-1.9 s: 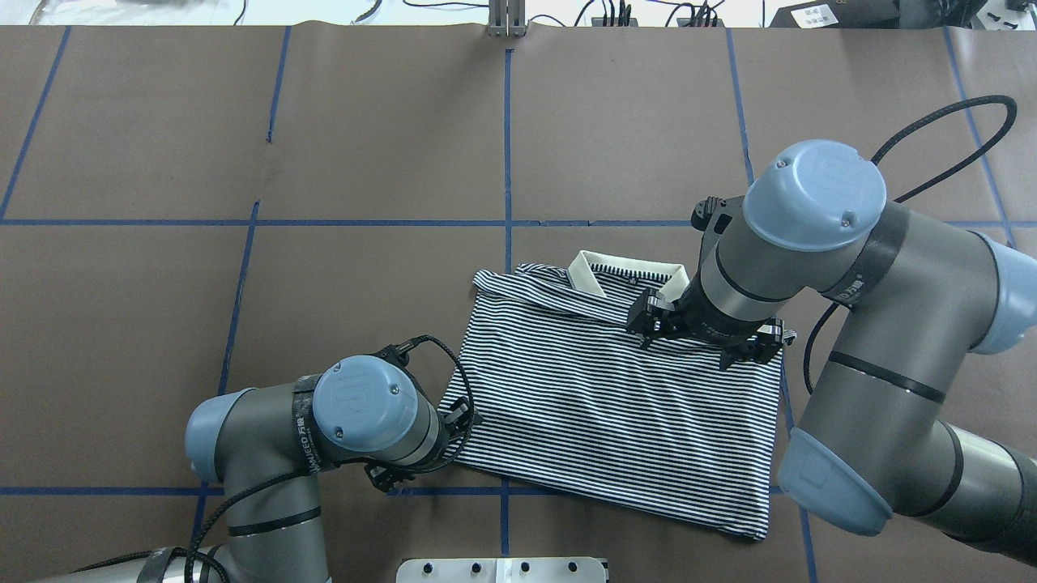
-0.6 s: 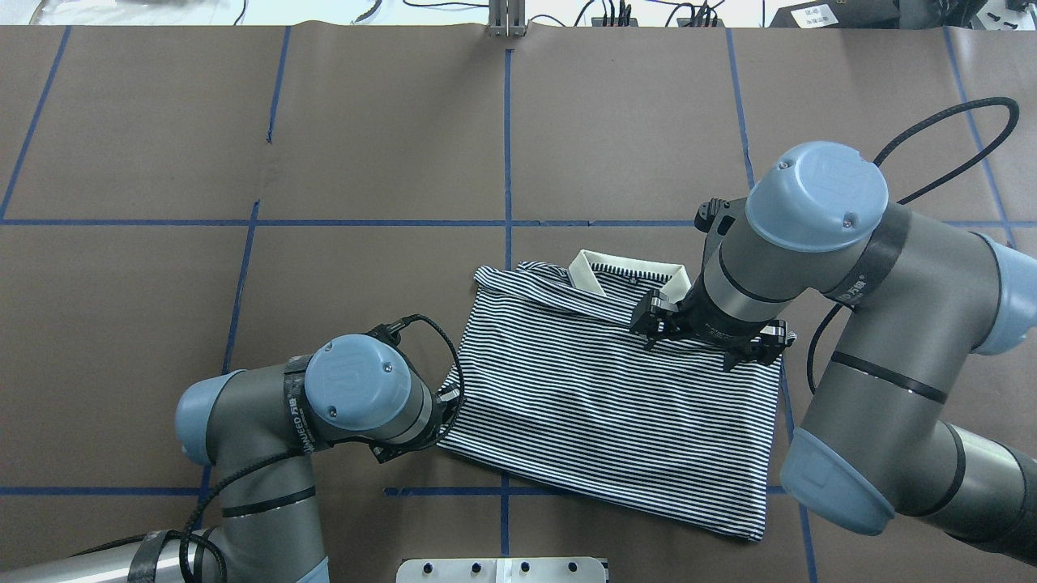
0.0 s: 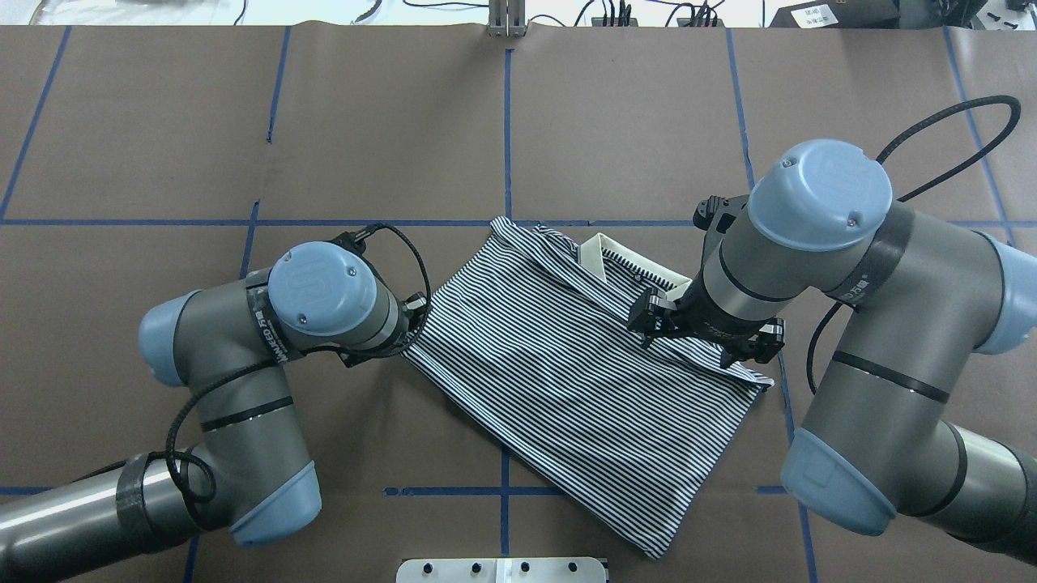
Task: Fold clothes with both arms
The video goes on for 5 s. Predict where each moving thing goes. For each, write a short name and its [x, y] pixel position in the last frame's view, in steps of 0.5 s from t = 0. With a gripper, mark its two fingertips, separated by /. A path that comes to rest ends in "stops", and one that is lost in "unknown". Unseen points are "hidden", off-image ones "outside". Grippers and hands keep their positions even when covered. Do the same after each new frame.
striped shirt with white collar: [590, 376] [528, 339] [505, 296] [493, 274] stops
robot's left gripper: [398, 337]/[400, 336] [382, 226]/[384, 225] [423, 145]/[424, 145] [423, 118]/[426, 118] [384, 106]/[425, 99] [342, 119]/[398, 111] [305, 166]/[373, 161] [284, 203]/[356, 198] [281, 208]/[352, 203] stops
robot's right gripper: [645, 343]/[717, 360] [634, 330]/[705, 346] [619, 311]/[687, 326] [605, 298]/[671, 310] [593, 290]/[659, 302] [570, 279]/[634, 287] [537, 302]/[598, 305] [536, 345]/[596, 345] [544, 363]/[604, 361] [555, 367]/[614, 362] [592, 345]/[652, 336]

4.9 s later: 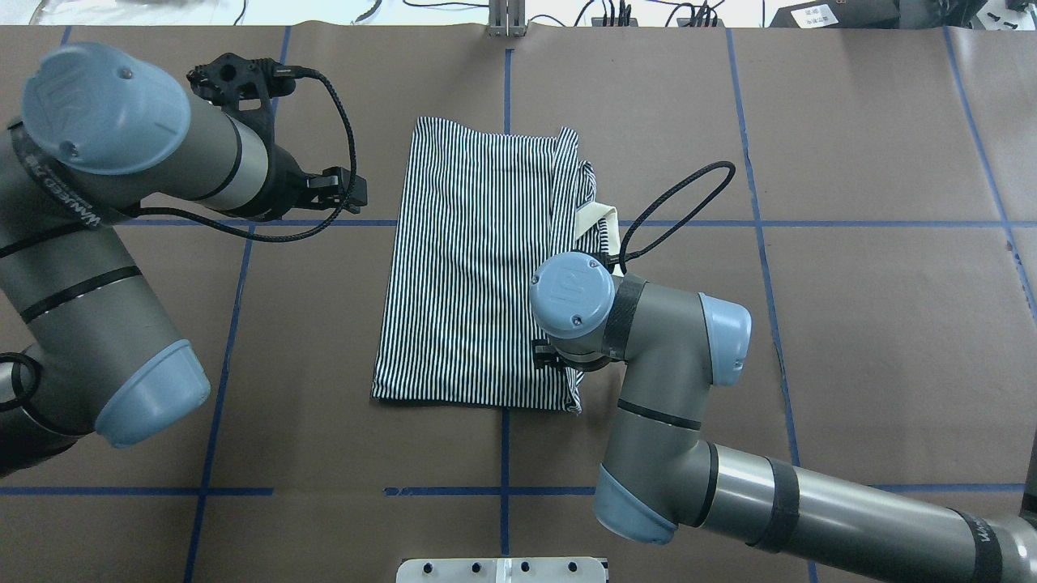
robot's right gripper: [576, 354]/[636, 346] [630, 333]/[690, 320] [568, 292]/[627, 280] [546, 279]/[603, 266] [560, 277]/[615, 262] [580, 266]/[635, 250] [623, 252]/[679, 235] [566, 242]/[623, 225] [544, 262]/[599, 245] [563, 269]/[617, 251] [625, 236]/[680, 215]

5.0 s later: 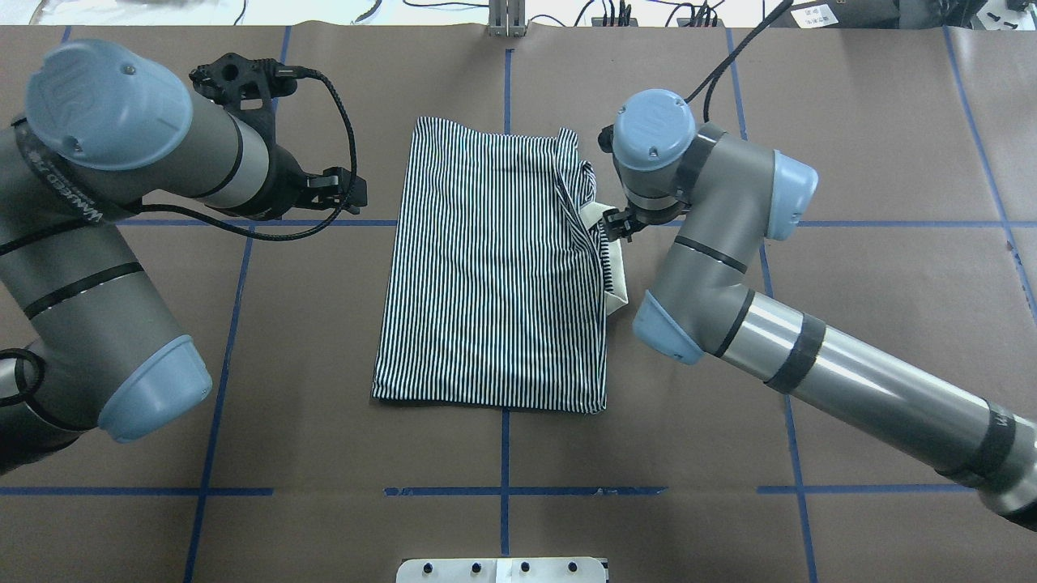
robot's left gripper: [283, 210]/[354, 205] [276, 205]/[347, 201] [232, 202]/[305, 203] [216, 202]/[290, 204] [216, 203]/[290, 205] [217, 204]/[291, 205] [223, 207]/[297, 206] [229, 211]/[302, 207] [230, 209]/[304, 206] [233, 213]/[306, 209] [300, 320]/[369, 302]
robot's right gripper: [629, 236]/[683, 215] [622, 215]/[678, 194] [568, 199]/[623, 180] [555, 211]/[607, 192] [575, 205]/[625, 184] [660, 176]/[710, 151] [637, 165]/[692, 148] [600, 158]/[653, 142] [612, 166]/[663, 150] [616, 158]/[668, 143] [607, 172]/[666, 167]

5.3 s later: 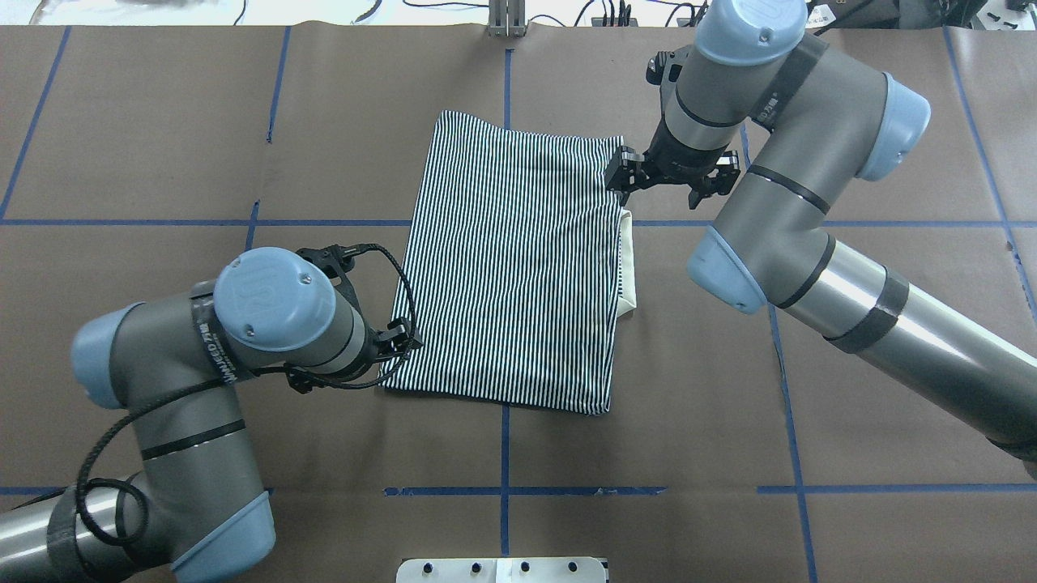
robot's left gripper: [337, 375]/[401, 351] [361, 373]/[417, 345] [364, 385]/[420, 357] [366, 387]/[416, 362] [380, 383]/[409, 366] [401, 375]/[403, 375] stops
robot's right gripper: [622, 200]/[686, 202] [623, 218]/[687, 222] [622, 220]/[686, 223] [620, 218]/[685, 222] [619, 220]/[683, 224] [618, 227]/[682, 231] [578, 284]/[642, 297] [543, 353]/[599, 389] [548, 367]/[594, 411] [540, 362]/[580, 409] [540, 360]/[579, 407]

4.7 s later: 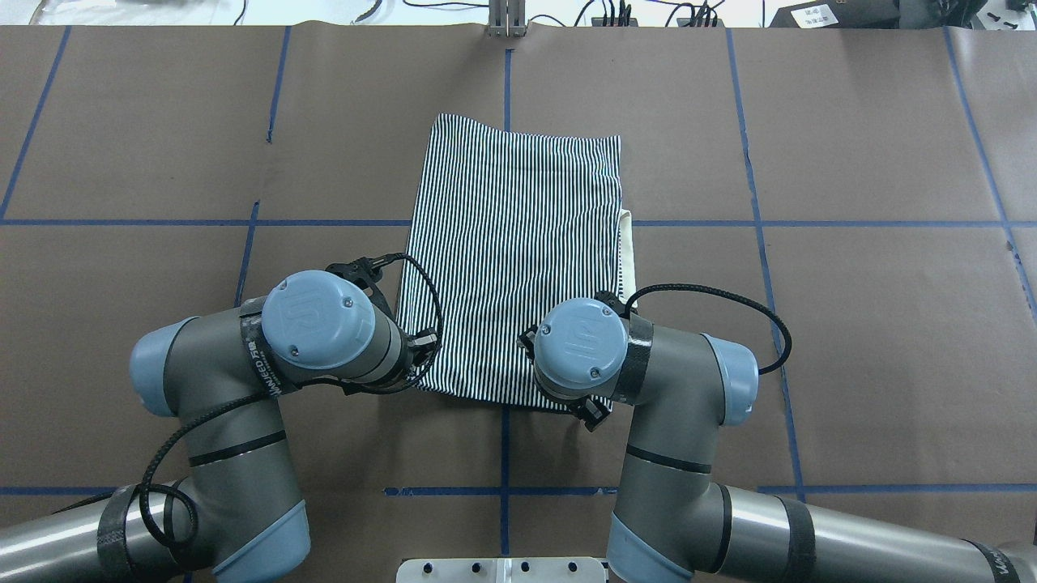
striped shirt with white collar: [514, 269] [514, 269] [514, 269] [514, 269] [514, 270] [515, 273] [501, 315] [497, 330] [497, 322] [497, 311] [497, 292]
robot's left gripper: [405, 370]/[407, 369] [406, 370]/[407, 369] [405, 370]/[407, 369] [405, 370]/[406, 369] [405, 370]/[407, 369] [409, 371]/[410, 370] [413, 439]/[415, 438] [406, 457]/[408, 456] [394, 424]/[396, 423] [406, 397]/[408, 396] [408, 352]/[410, 351]
robot's right gripper: [538, 361]/[577, 408] [540, 360]/[579, 406] [530, 355]/[567, 400] [536, 357]/[561, 388] [548, 365]/[552, 371] [558, 370]/[561, 373] [561, 394]/[563, 397] [550, 424]/[553, 427] [556, 399]/[559, 401] [549, 371]/[552, 374] [551, 328]/[554, 331]

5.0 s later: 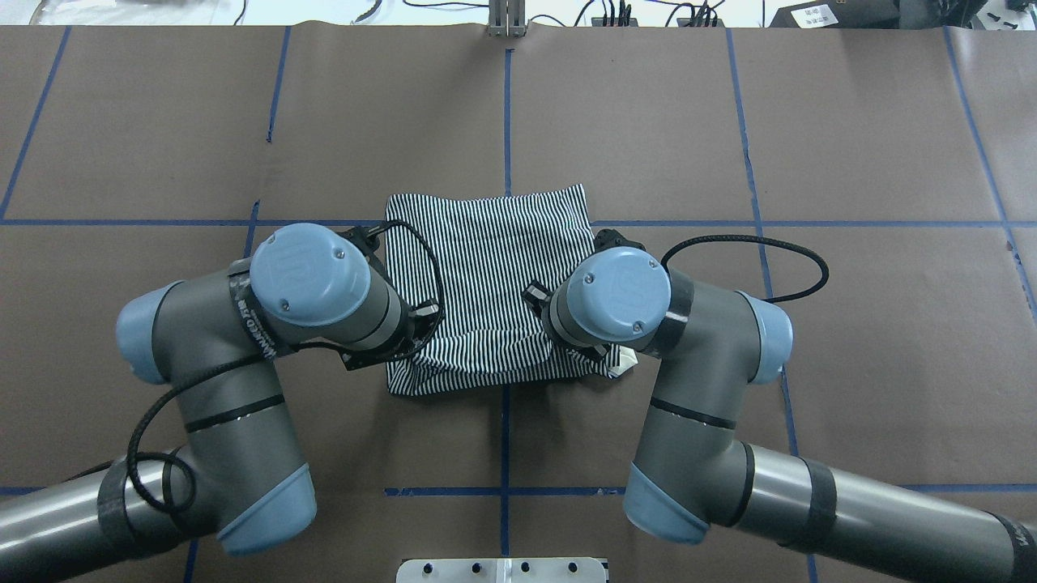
striped shirt with white collar: [497, 291] [495, 265] [494, 253] stops
robot's left gripper: [408, 347]/[410, 346] [381, 233]/[384, 231] [352, 194]/[391, 178] [314, 162]/[370, 139] [167, 96]/[232, 89] outside/[31, 69] outside outside outside outside outside
robot's right gripper: [551, 324]/[554, 327] [531, 216]/[535, 221] [519, 127]/[549, 157] [517, 121]/[566, 152] [647, 92]/[707, 105] [912, 128]/[973, 126] outside outside outside outside outside

